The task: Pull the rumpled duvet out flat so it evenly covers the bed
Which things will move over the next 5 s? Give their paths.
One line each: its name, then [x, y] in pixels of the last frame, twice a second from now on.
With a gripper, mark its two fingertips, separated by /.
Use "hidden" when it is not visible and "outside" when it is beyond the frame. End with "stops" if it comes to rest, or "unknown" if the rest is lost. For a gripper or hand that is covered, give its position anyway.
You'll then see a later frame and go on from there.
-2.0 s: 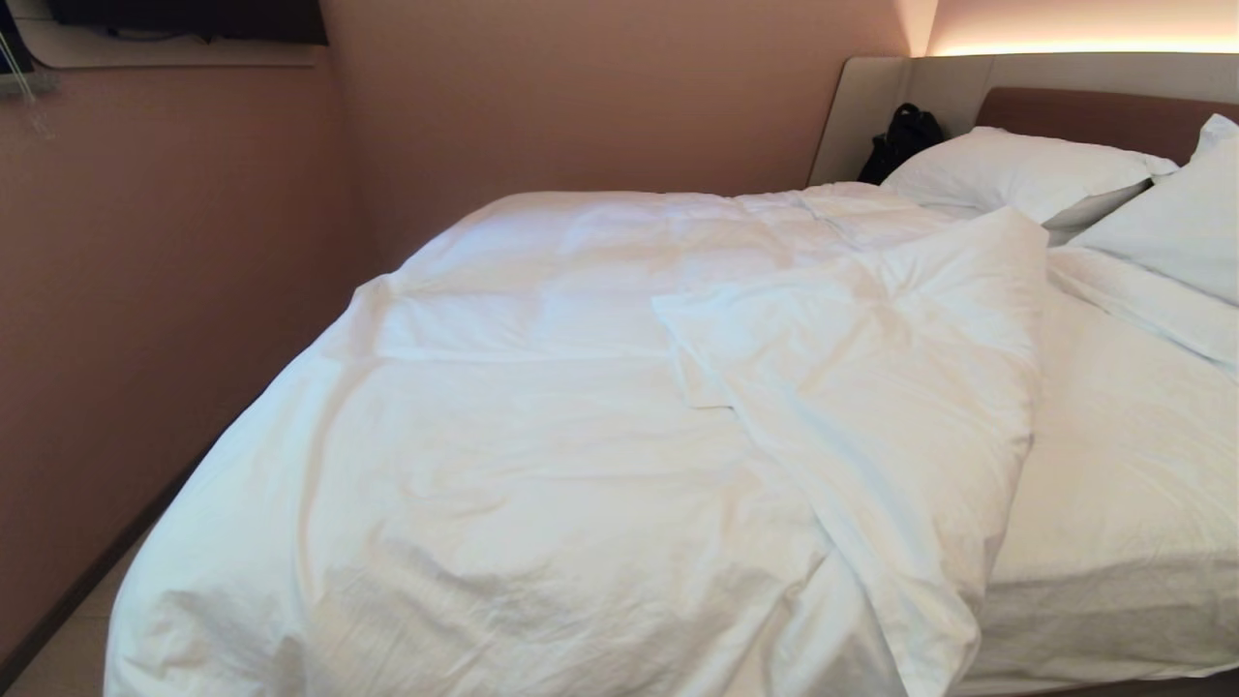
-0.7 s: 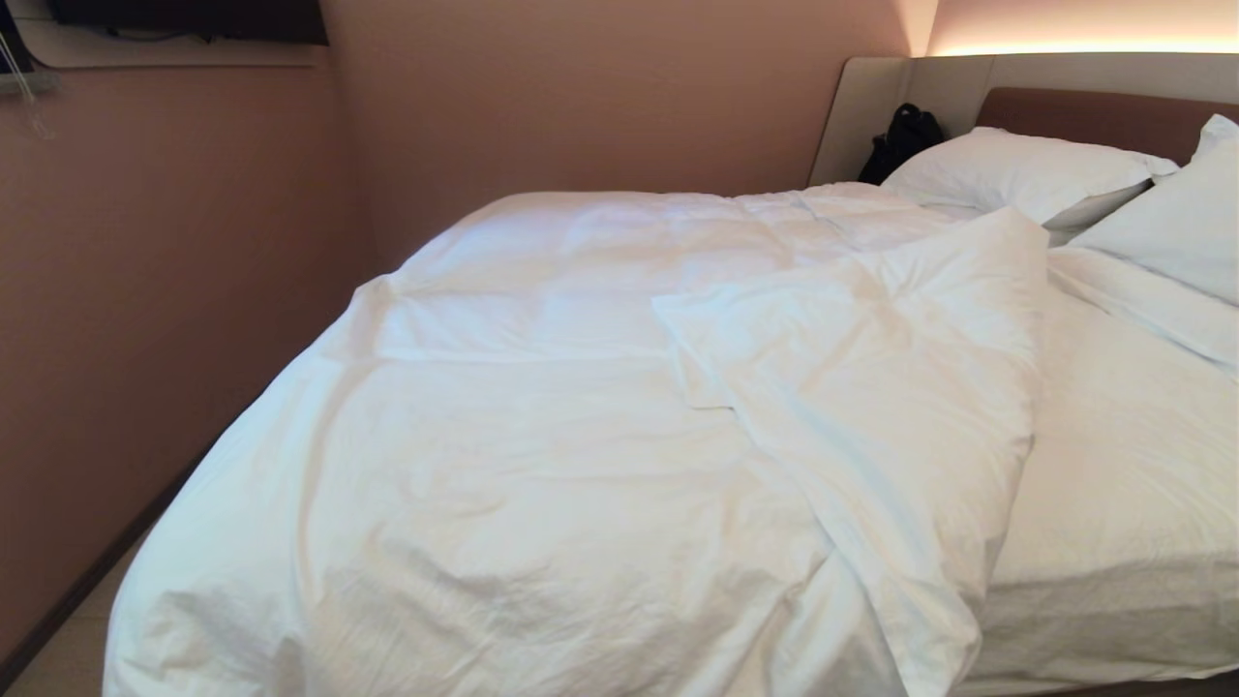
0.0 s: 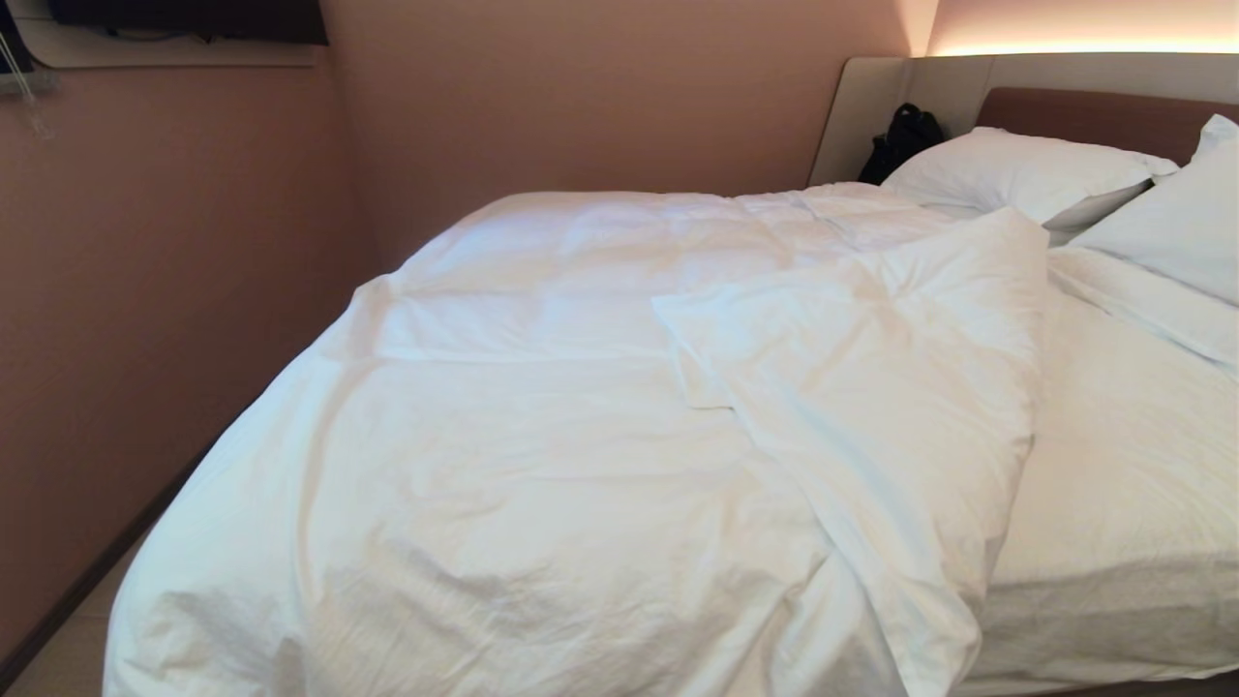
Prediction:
black robot gripper: outside outside outside outside outside outside outside [1227, 529]/[1231, 521] [1004, 337]/[1010, 333] [875, 319]/[881, 315] [825, 350]/[831, 347]

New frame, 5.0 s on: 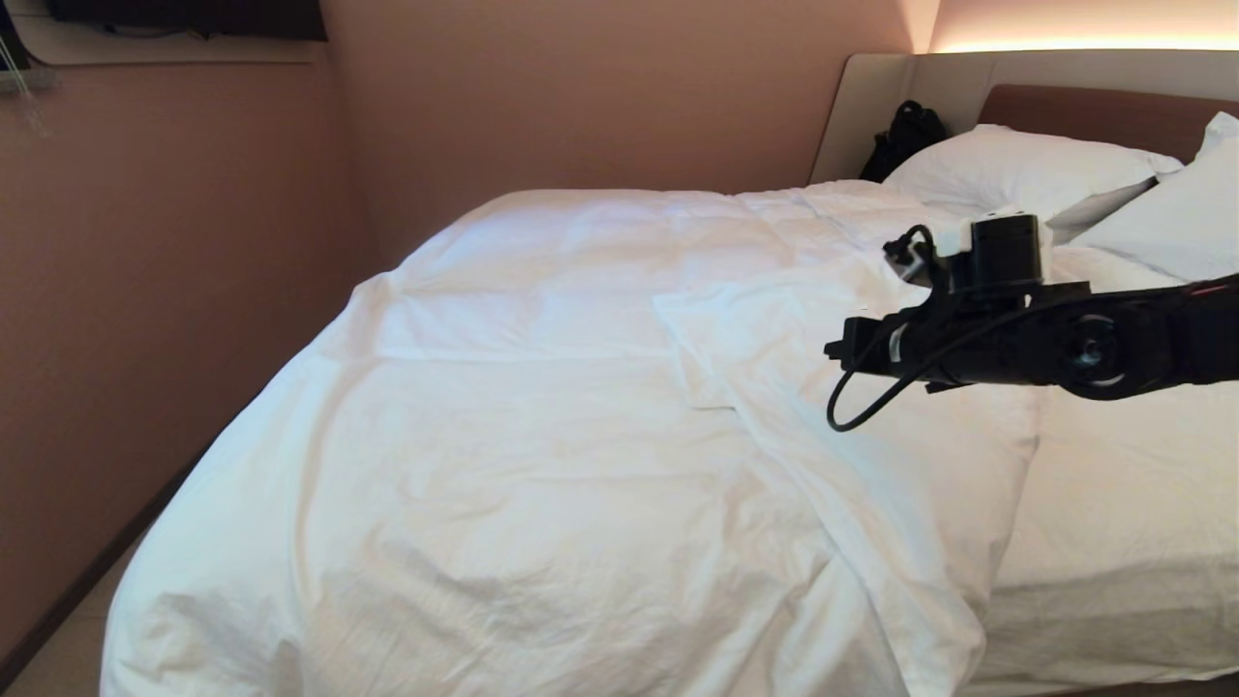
black robot gripper: [825, 350]/[831, 347] [785, 392]/[791, 388] [769, 409]/[775, 405] [754, 423]/[761, 419] [740, 437]/[751, 431] [733, 444]/[767, 428] [726, 451]/[783, 426] [726, 449]/[800, 416] [757, 419]/[830, 392] [767, 414]/[841, 386] [752, 436]/[830, 402]

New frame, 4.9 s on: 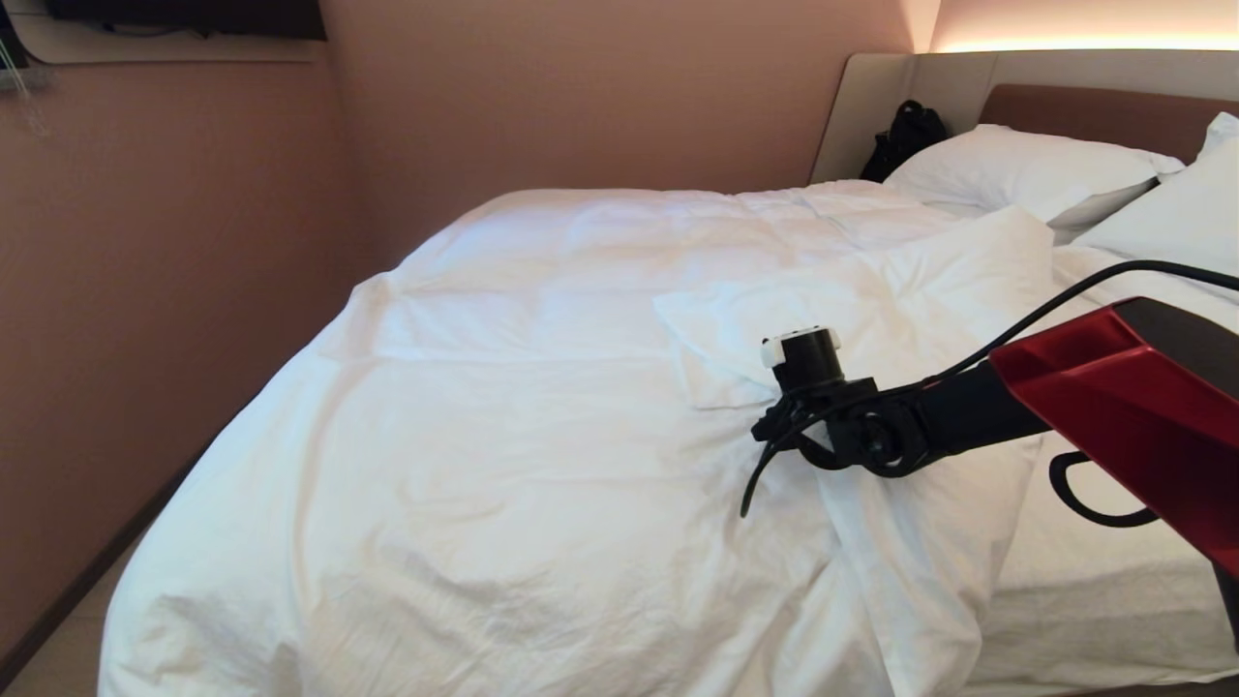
black robot gripper: [751, 430]/[829, 399] [753, 452]/[832, 410] [747, 455]/[842, 405] [752, 437]/[853, 392] [772, 422]/[871, 383] [774, 422]/[852, 390] [786, 413]/[836, 391] [801, 401]/[822, 391] [834, 387]/[846, 381] [890, 382]/[902, 377] [956, 395]/[968, 389]

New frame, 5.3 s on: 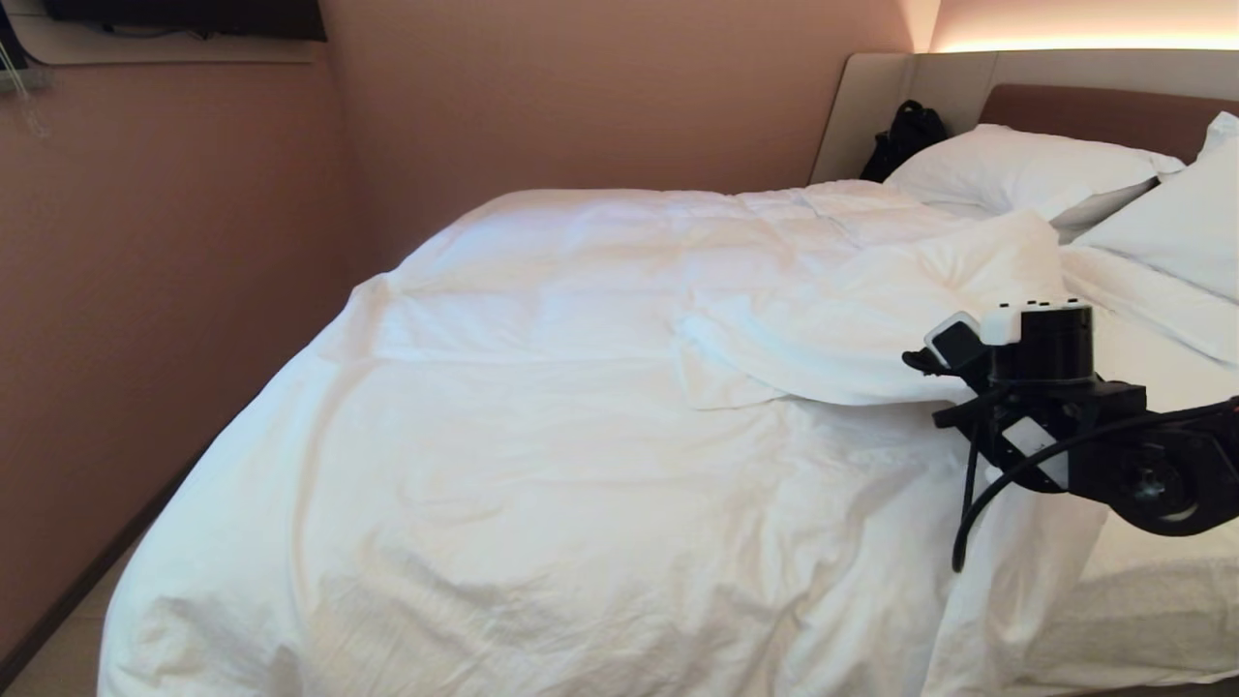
white duvet: [619, 451] [626, 453] [634, 455] [642, 457] [648, 459] stops
black robot gripper: [972, 399]/[983, 393] [1033, 399]/[1045, 393] [1085, 427]/[1097, 421] [1133, 464]/[1145, 458] [1148, 523]/[1160, 517] [1139, 572]/[1153, 564] [1122, 581]/[1163, 564] [1077, 565]/[1170, 538] [1054, 482]/[1131, 484] [1030, 430]/[1099, 431] [992, 400]/[1053, 399]

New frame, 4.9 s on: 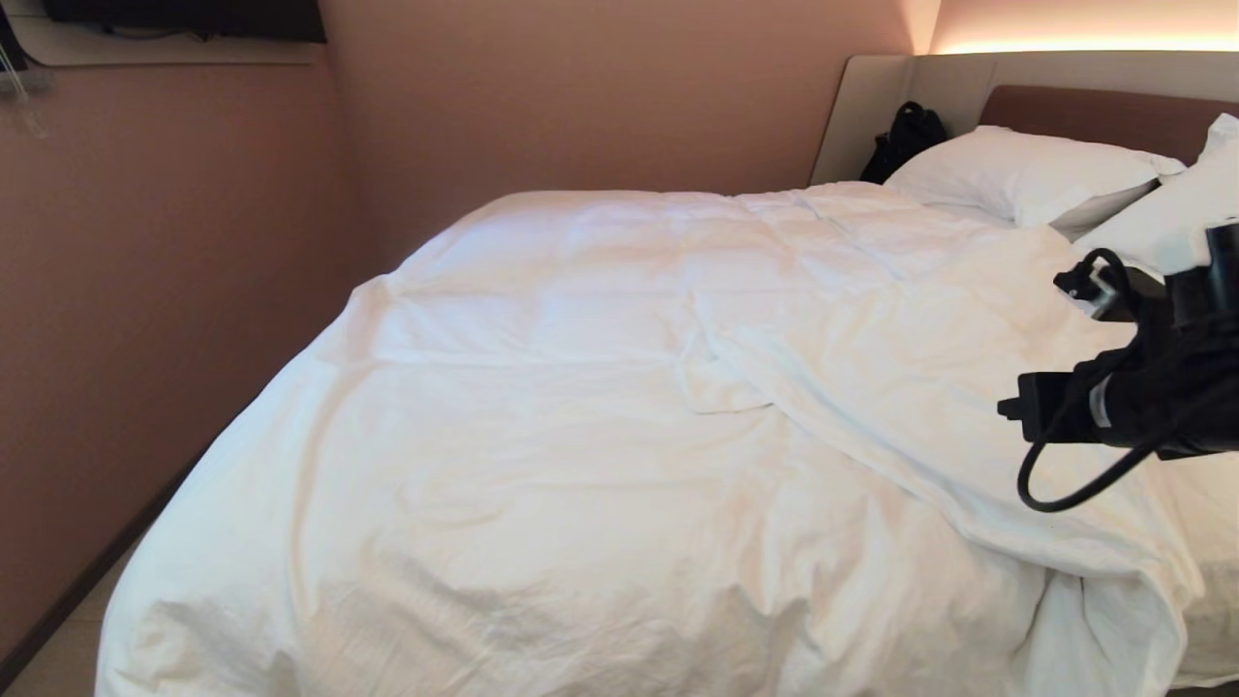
black robot gripper: [997, 407]/[1061, 405] [937, 389]/[988, 394] [867, 383]/[910, 395] [835, 394]/[875, 408] [807, 410]/[852, 426] [794, 414]/[839, 436] [796, 410]/[842, 435] [801, 406]/[850, 433] [805, 401]/[858, 430] [821, 399]/[862, 422] [834, 403]/[854, 414]

